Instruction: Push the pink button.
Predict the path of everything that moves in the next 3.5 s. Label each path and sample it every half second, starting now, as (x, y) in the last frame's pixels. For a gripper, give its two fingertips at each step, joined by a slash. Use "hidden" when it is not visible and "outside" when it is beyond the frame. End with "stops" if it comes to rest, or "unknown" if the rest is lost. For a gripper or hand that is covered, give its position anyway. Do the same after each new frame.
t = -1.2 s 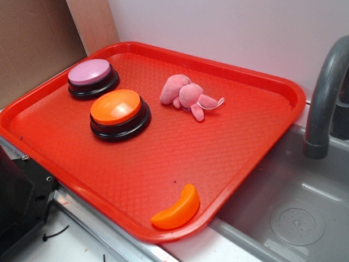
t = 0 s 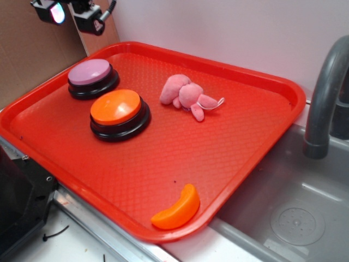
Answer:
robot's right gripper: (64, 25)/(97, 33) (67, 54)/(96, 62) (77, 65)/(105, 72) (72, 65)/(101, 72) (65, 47)/(96, 53) (59, 37)/(91, 42) (55, 28)/(88, 32) (55, 22)/(89, 26)

